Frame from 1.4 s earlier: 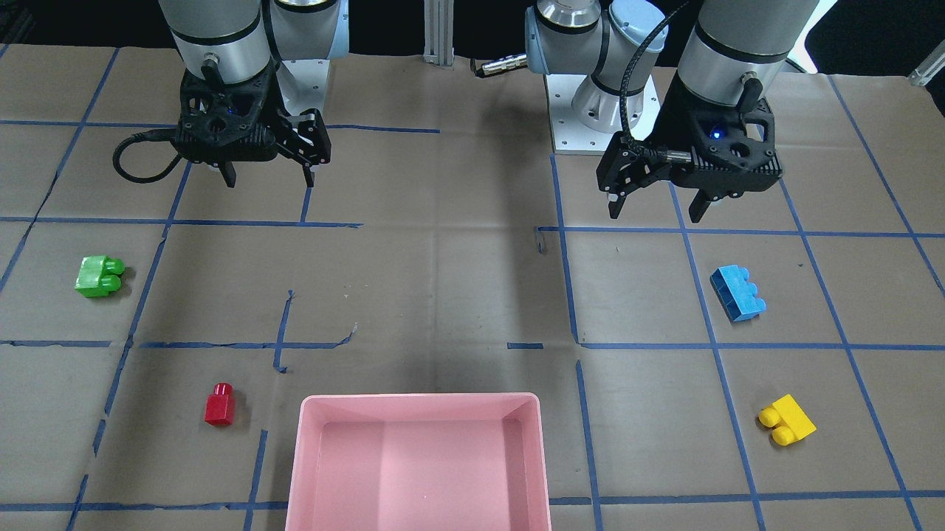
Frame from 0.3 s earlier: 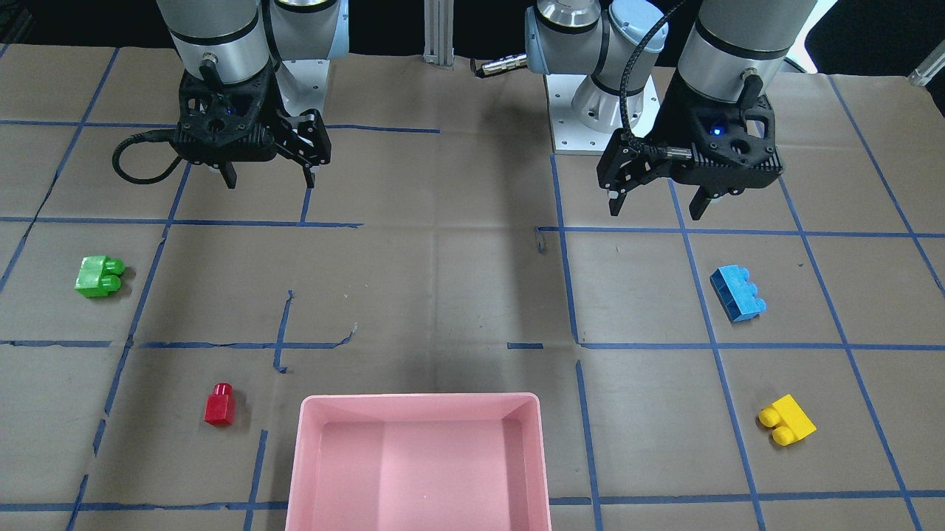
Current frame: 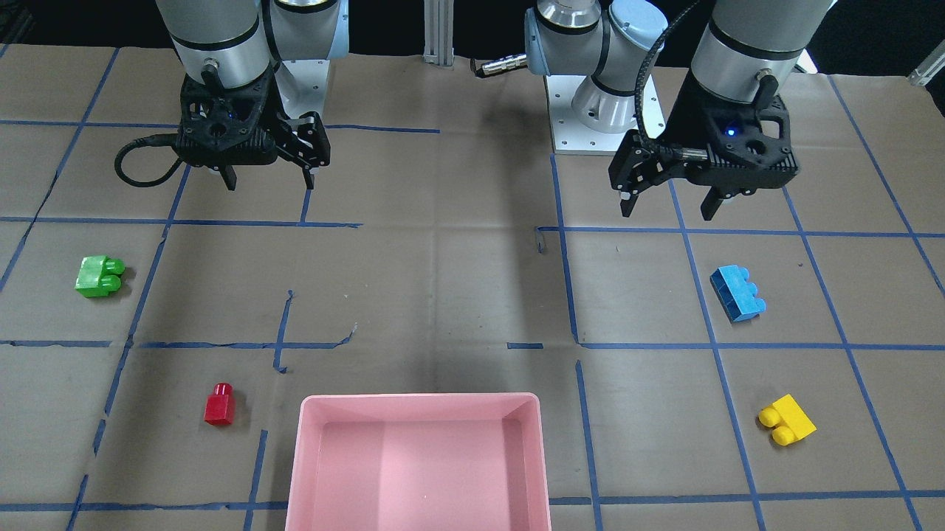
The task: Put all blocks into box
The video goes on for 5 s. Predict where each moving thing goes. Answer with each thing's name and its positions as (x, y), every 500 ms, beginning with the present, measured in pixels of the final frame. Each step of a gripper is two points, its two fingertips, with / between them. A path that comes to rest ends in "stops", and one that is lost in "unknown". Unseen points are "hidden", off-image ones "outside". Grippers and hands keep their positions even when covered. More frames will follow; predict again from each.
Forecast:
green block: (100, 276) (100, 276) (100, 276) (100, 276) (100, 276) (100, 276) (100, 276) (100, 276) (87, 276) (69, 277) (68, 280)
robot's left gripper: (701, 221)/(629, 218) (803, 228)/(739, 236) (864, 215)/(810, 220) (844, 227)/(793, 229) (809, 257)/(763, 264) (783, 276)/(741, 286) (769, 297)/(726, 305) (768, 311)/(724, 317) (762, 304)/(718, 309) (756, 299)/(715, 304) (748, 294)/(720, 298)
robot's right gripper: (308, 187)/(237, 188) (228, 190)/(153, 192) (95, 182)/(18, 184) (90, 212)/(21, 212) (110, 240)/(50, 239) (117, 260)/(59, 261) (123, 273)/(67, 274) (123, 274)/(69, 274) (122, 274)/(75, 274) (113, 276)/(77, 276) (74, 273)/(32, 273)

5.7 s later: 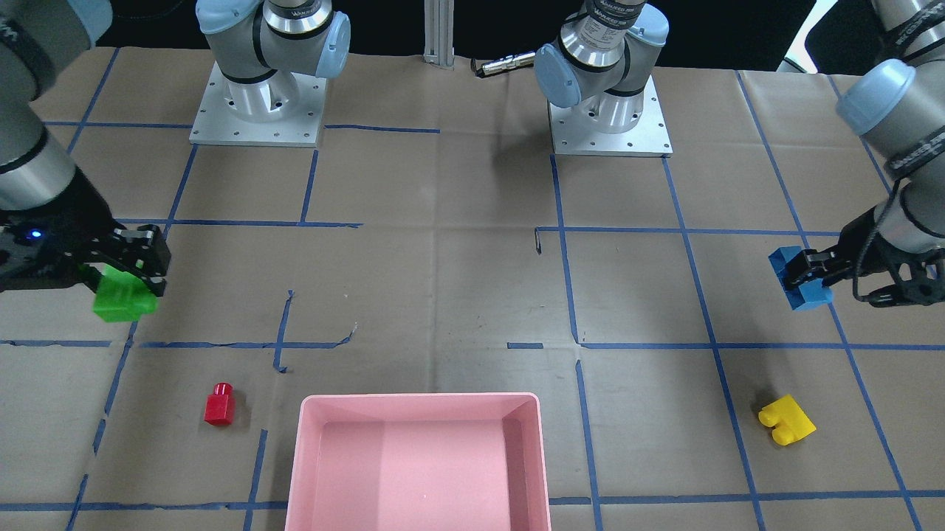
green block: (124, 295) (327, 360) (425, 423) (439, 433) (445, 439) (452, 444) stops
blue block: (800, 277) (841, 257) (774, 287) (689, 339) (603, 393) (518, 447) (497, 477) (492, 501) (489, 516) stops
robot's left gripper: (815, 285)/(781, 287) (860, 272)/(817, 268) (793, 297)/(748, 287) (720, 353)/(673, 341) (671, 411)/(623, 400) (556, 457)/(508, 450) (492, 471)/(447, 466) (496, 479)/(435, 474) (597, 461)/(517, 459) (797, 437)/(719, 434) (897, 402)/(836, 412)
robot's right gripper: (164, 293)/(115, 294) (350, 352)/(304, 352) (452, 410)/(407, 413) (486, 417)/(418, 427) (402, 412)/(330, 428) (237, 385)/(162, 396) (228, 408)/(165, 415) (241, 425)/(183, 432) (246, 404)/(193, 409) (235, 402)/(206, 404) (219, 405)/(195, 407)

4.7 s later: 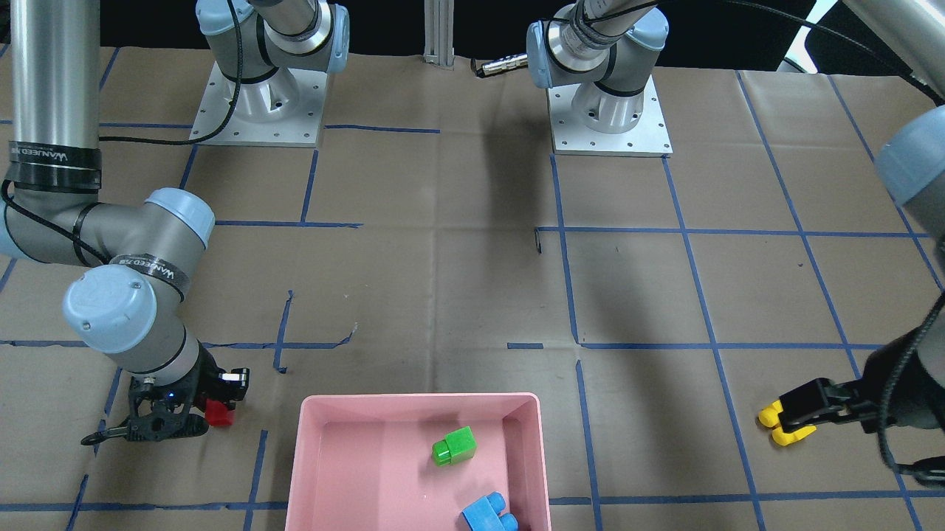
red block: (220, 404) (237, 415) (254, 425) hidden hidden hidden hidden hidden hidden hidden hidden
yellow block: (787, 420) (787, 420) (787, 420) (787, 420) (787, 420) (787, 420) (786, 418) (786, 416) (775, 416) (759, 417) (696, 423)
robot's left gripper: (852, 427)/(778, 426) (903, 391)/(849, 407) (897, 392)/(858, 423) (847, 406)/(813, 439) (815, 415)/(782, 446) (802, 410)/(769, 440) (795, 410)/(768, 435) (789, 411)/(768, 431) (813, 403)/(790, 423) (835, 397)/(802, 413) (713, 417)/(668, 421)
robot's right gripper: (232, 403)/(209, 405) (206, 405)/(181, 407) (257, 419)/(229, 426) (366, 484)/(339, 499) (396, 474)/(334, 510) (377, 437)/(306, 474) (284, 305)/(203, 329) (263, 170)/(181, 182) (281, 164)/(208, 173) (283, 156)/(210, 164) (290, 148)/(220, 156)

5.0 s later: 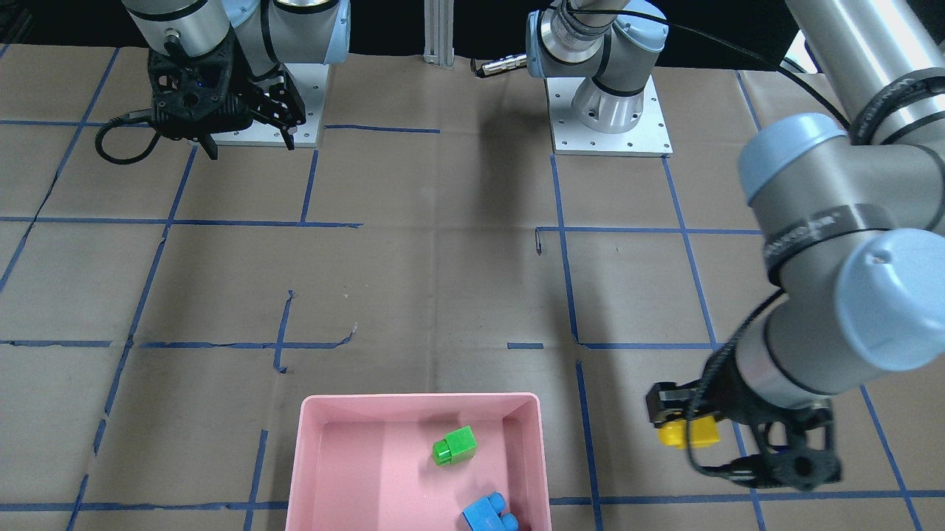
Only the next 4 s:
yellow block: (688, 423) (616, 451) (543, 479) (491, 489) (508, 440) (511, 432) stops
robot's left gripper: (705, 418)/(660, 421) (560, 440)/(513, 435) (498, 481)/(455, 474) (498, 493)/(435, 488) (532, 454)/(456, 449) (655, 355)/(577, 348) (682, 246)/(607, 235) (672, 214)/(599, 203) (670, 222)/(598, 211)

